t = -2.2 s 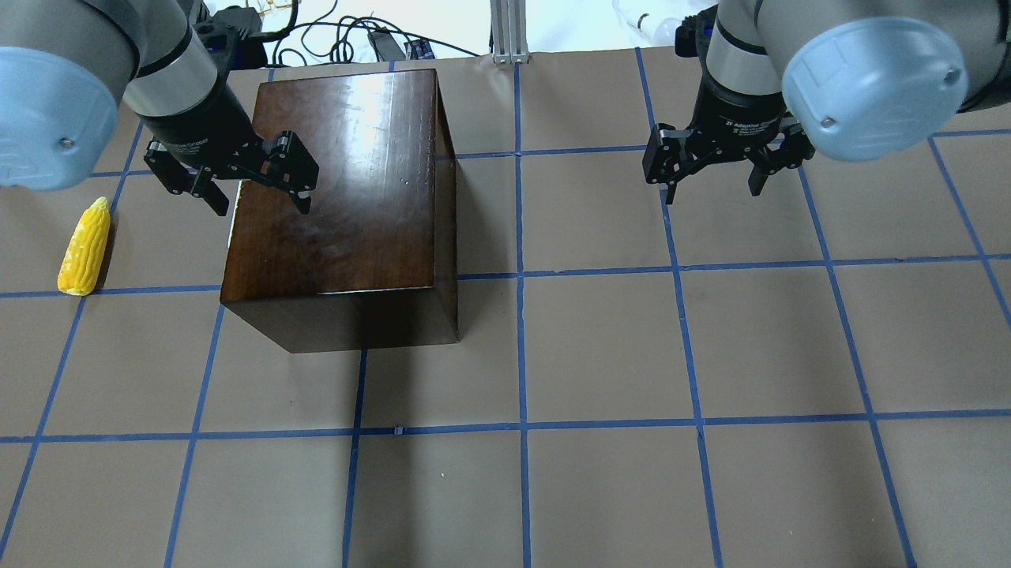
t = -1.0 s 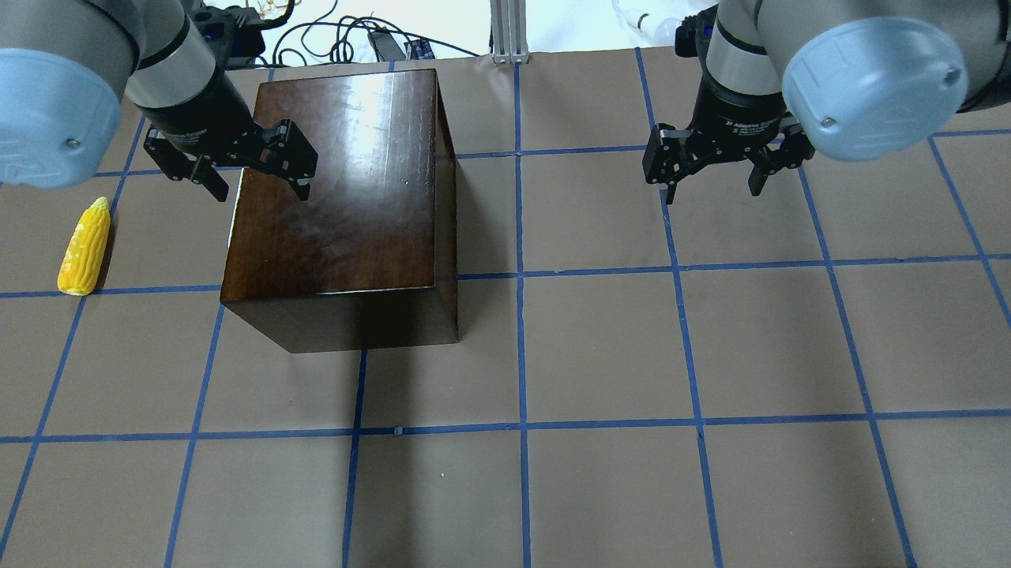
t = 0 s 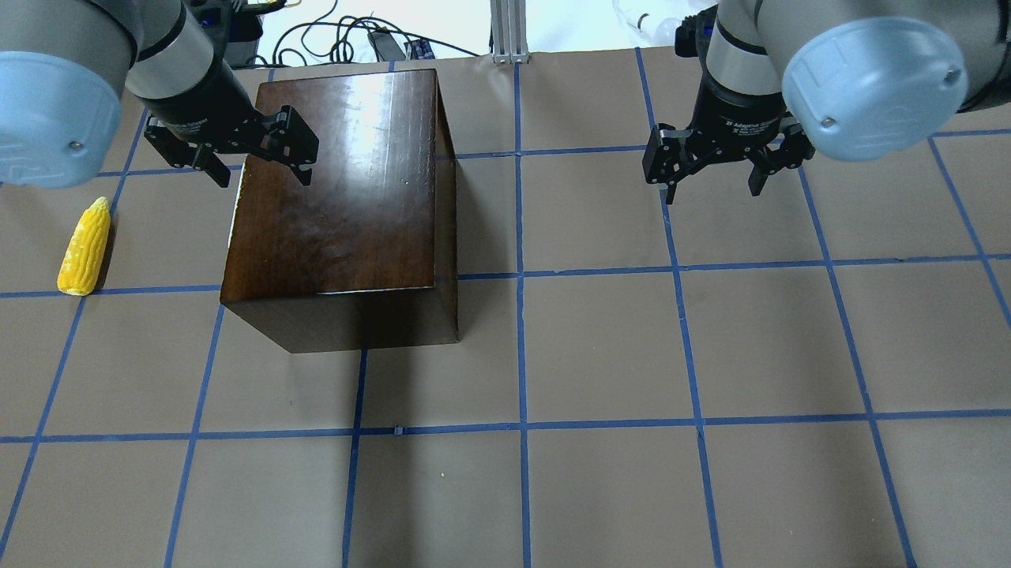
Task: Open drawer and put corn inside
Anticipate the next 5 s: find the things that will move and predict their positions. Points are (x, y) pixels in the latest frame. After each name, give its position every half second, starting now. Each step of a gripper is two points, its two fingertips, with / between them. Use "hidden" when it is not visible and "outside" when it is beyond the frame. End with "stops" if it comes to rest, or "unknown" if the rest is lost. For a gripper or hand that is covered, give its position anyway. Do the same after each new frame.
robot's left gripper: (232, 181)/(307, 179) (231, 174)/(305, 171) (211, 169)/(286, 164) (203, 171)/(277, 165) (156, 174)/(227, 166) (113, 174)/(178, 165) (131, 185)/(184, 171) (167, 195)/(213, 181) (186, 202)/(228, 189) (203, 215)/(242, 201) (210, 221)/(248, 206)

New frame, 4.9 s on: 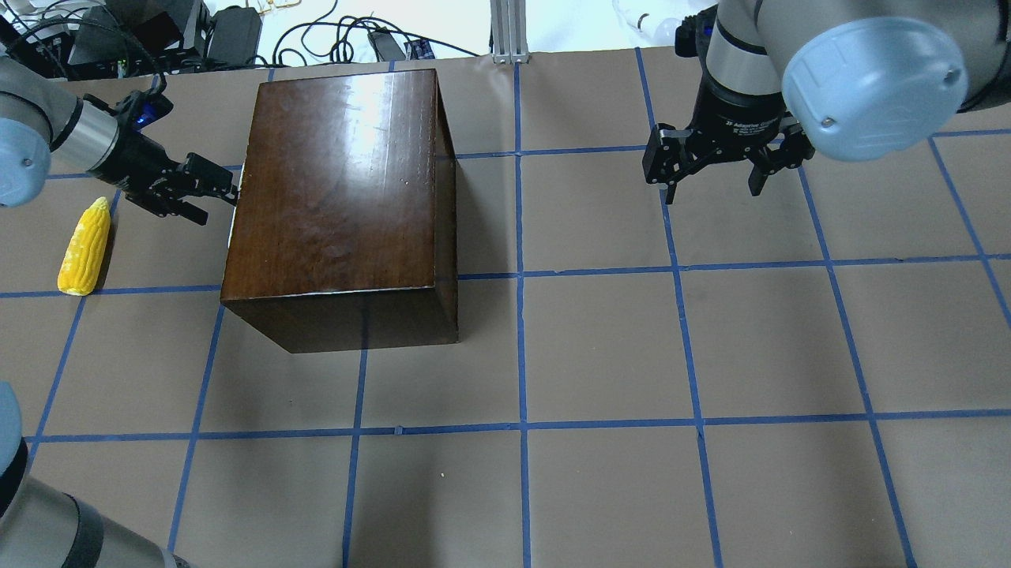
wooden drawer with dark front: hidden hidden hidden (304, 207) (290, 208) (276, 209) (264, 211) (255, 211) (249, 211) (242, 212) (233, 213)
robot's left gripper: (210, 220)/(247, 205) (216, 228)/(253, 213) (217, 231)/(254, 216) (211, 228)/(247, 215) (196, 230)/(232, 217) (181, 227)/(217, 214) (168, 231)/(203, 218) (159, 228)/(195, 216) (153, 223)/(189, 213) (141, 226)/(176, 215) (133, 225)/(169, 214)

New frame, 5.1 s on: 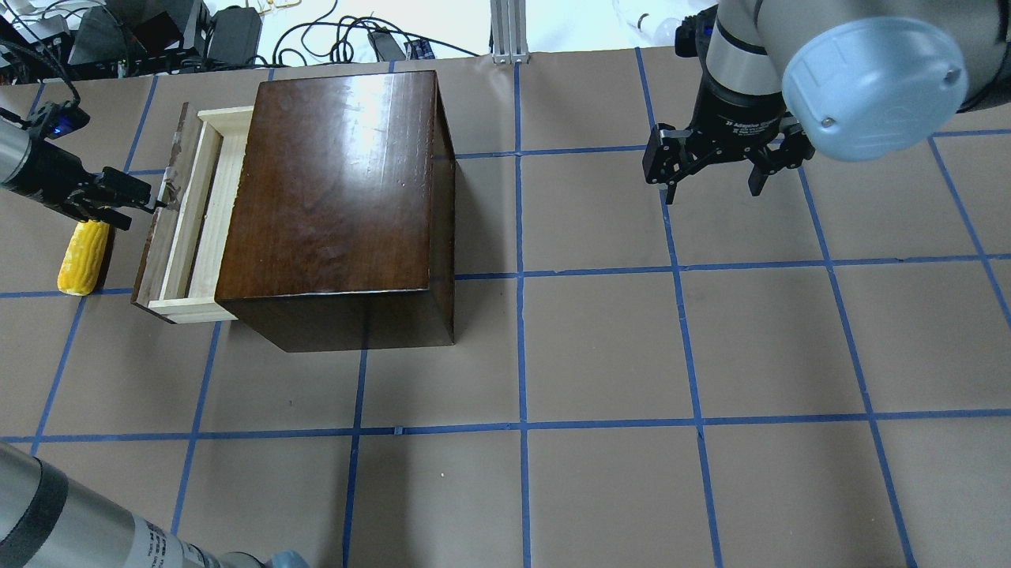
yellow corn cob: (85, 248) (85, 248) (85, 248) (85, 248) (85, 248) (85, 248) (85, 248) (85, 248) (85, 248) (83, 244) (74, 219)
robot's left gripper: (132, 225)/(168, 214) (126, 227)/(163, 218) (120, 225)/(157, 216) (80, 206)/(122, 198) (42, 203)/(91, 194) (34, 226)/(88, 220) (51, 239)/(103, 233) (59, 249)/(110, 244) (61, 252)/(110, 247) (72, 248)/(95, 246) (64, 224)/(87, 222)

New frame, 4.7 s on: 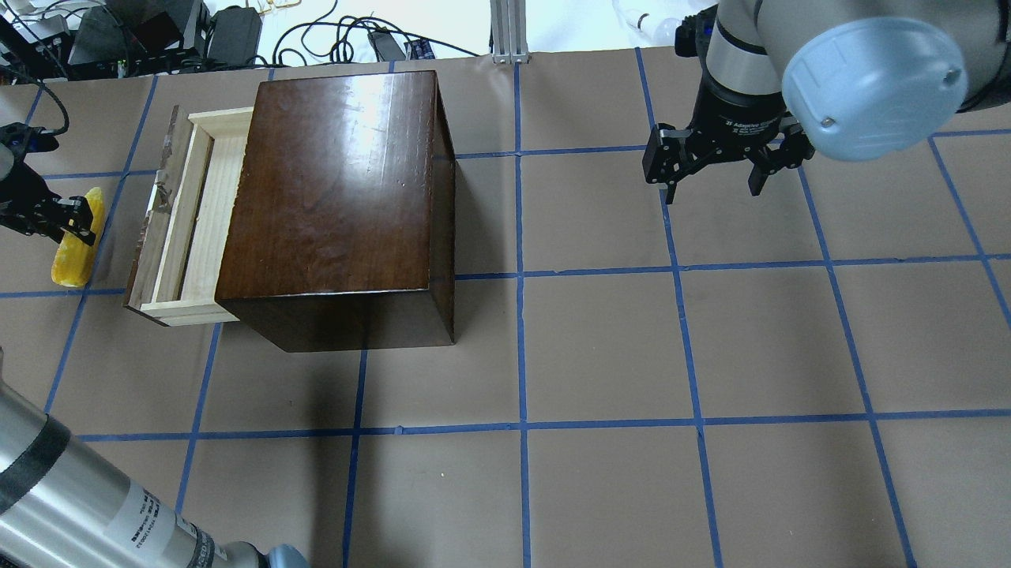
yellow corn cob: (79, 240) (71, 205) (71, 151) (144, 131) (185, 161) (208, 181) (212, 188) (213, 196) stops
robot's left gripper: (69, 243)/(91, 241) (57, 212)/(80, 210) (64, 155)/(79, 153) (139, 136)/(155, 133) (192, 169)/(206, 166) (206, 185)/(220, 183) (211, 195)/(226, 193) (176, 188)/(229, 178) (143, 167)/(205, 159) (174, 129)/(243, 127) (259, 138)/(328, 141)

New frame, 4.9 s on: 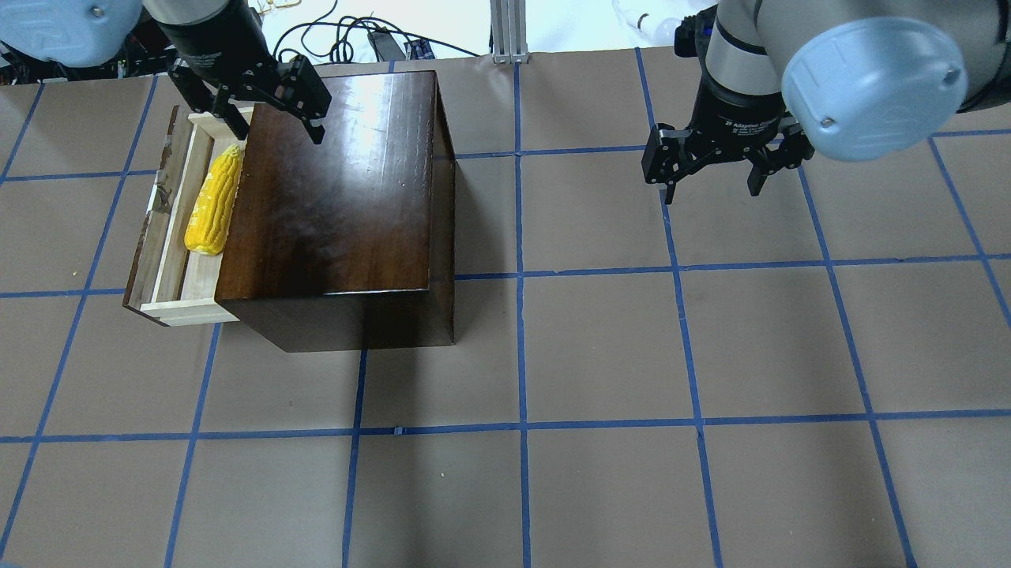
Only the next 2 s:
robot's left gripper: (249, 136)/(318, 139) (281, 166)/(351, 171) (268, 189)/(342, 191) (259, 195)/(334, 196) (260, 196)/(335, 198)

